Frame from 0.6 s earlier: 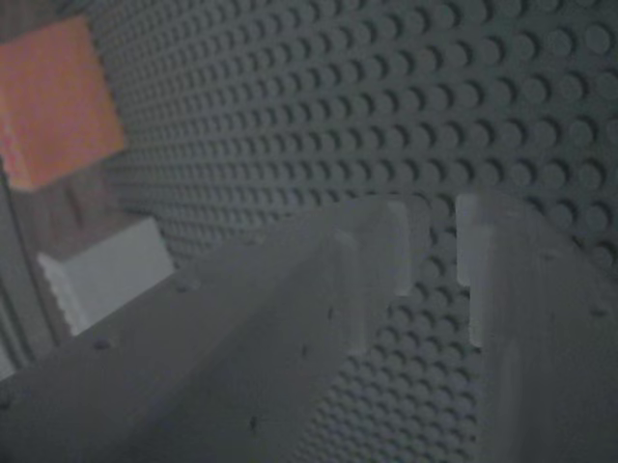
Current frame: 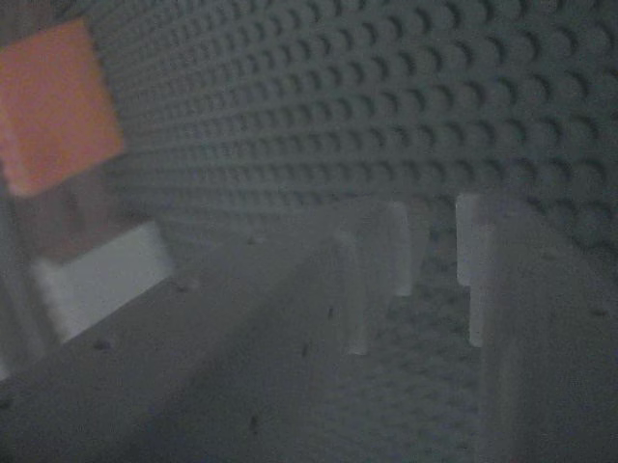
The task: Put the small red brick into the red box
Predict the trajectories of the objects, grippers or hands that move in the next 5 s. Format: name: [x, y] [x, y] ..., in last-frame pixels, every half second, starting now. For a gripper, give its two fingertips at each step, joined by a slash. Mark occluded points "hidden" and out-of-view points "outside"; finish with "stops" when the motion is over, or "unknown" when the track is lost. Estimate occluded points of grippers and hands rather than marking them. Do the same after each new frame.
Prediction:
small red brick: hidden hidden [394, 250] [373, 226] [369, 206] [385, 198] [394, 194] [394, 195] [403, 164] [417, 114] hidden
robot gripper: [423, 227]/[461, 227] [349, 222]/[461, 226] [274, 217]/[461, 226] [252, 215]/[461, 226] [277, 217]/[461, 226] [308, 220]/[462, 226] [327, 222]/[463, 226] [327, 222]/[463, 226] [305, 220]/[462, 226] [267, 217]/[461, 226] [328, 221]/[461, 226]

